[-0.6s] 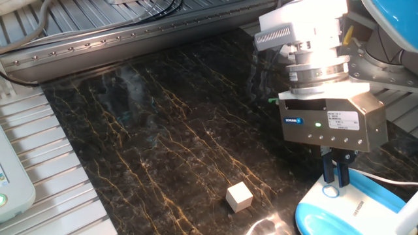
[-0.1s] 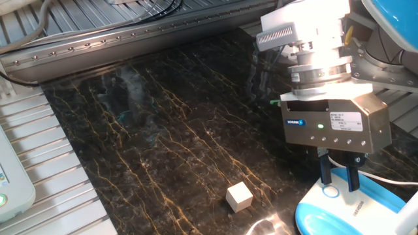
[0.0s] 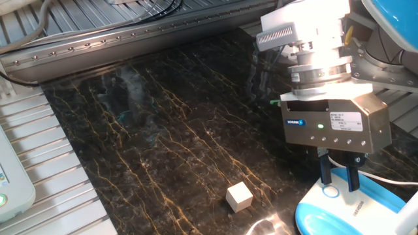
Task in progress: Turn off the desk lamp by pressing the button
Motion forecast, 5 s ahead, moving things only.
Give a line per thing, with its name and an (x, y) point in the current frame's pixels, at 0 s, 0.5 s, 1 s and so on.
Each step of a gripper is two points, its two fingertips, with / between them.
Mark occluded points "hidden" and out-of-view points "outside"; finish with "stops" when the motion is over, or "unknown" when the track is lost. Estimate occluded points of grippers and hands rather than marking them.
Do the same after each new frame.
gripper: (362, 183)/(336, 178) (363, 188)/(337, 183) (366, 193)/(339, 186) (366, 195)/(340, 188) (366, 194)/(339, 188) (365, 192)/(339, 185) (361, 185)/(336, 180) (374, 175)/(346, 170) (357, 149)/(343, 147) (342, 131)/(329, 130) (312, 113)/(308, 113)

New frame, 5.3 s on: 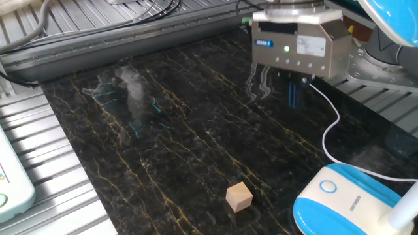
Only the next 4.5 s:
gripper: (301, 99)/(297, 98) (293, 77)/(290, 76) (289, 62)/(286, 60) (285, 55)/(282, 53) (280, 52)/(277, 50) (280, 55)/(277, 53) (270, 60)/(267, 58) (274, 63)/(271, 62) stops

